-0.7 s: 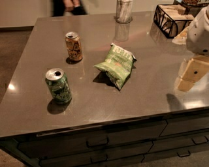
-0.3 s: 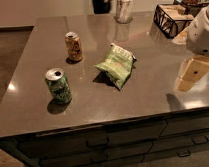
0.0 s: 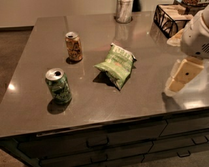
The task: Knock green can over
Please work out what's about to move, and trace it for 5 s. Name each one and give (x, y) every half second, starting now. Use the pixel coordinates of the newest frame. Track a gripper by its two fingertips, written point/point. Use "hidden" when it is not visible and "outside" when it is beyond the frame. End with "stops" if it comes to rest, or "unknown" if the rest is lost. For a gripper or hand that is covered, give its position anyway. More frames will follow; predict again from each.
green soda can: (59, 86) (59, 86) (59, 86) (59, 86) (59, 86) (59, 86) (59, 86) (57, 87) (61, 80) (67, 74) (72, 74)
robot gripper: (169, 93)/(168, 42) (149, 94)/(153, 47) (131, 96)/(137, 52) (109, 103)/(115, 56) (87, 106)/(96, 59) (67, 107)/(78, 62) (50, 108)/(64, 65) (42, 98)/(50, 71) (44, 86)/(50, 67) (52, 78)/(56, 61) (60, 81)/(63, 64)

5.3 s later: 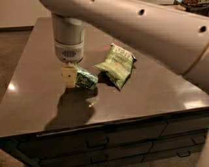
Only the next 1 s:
robot gripper: (70, 86)/(72, 68) (75, 86)/(76, 68) (76, 87)/(76, 68)

